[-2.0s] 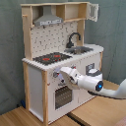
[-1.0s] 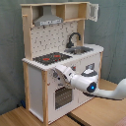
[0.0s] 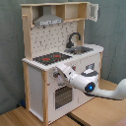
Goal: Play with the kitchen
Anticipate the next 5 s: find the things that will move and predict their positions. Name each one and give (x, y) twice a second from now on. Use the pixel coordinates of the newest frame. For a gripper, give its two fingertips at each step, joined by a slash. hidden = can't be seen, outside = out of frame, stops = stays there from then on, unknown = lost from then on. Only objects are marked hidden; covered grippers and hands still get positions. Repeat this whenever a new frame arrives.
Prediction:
white robot gripper: (56, 69)/(59, 76) (55, 71)/(59, 80) (55, 74)/(59, 83) (53, 72)/(58, 79) (51, 72)/(58, 78) (51, 73)/(59, 76) (51, 73)/(59, 75) (51, 74)/(59, 74) (52, 75)/(59, 73) (52, 76)/(59, 72) (53, 77)/(59, 72)

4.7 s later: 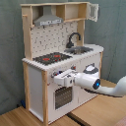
white robot gripper: (52, 76)/(59, 72) (53, 78)/(59, 72) (54, 78)/(59, 72) (55, 77)/(58, 73) (56, 75)/(58, 74) (55, 75)/(58, 74) (55, 74)/(58, 75) (55, 74)/(58, 75) stops

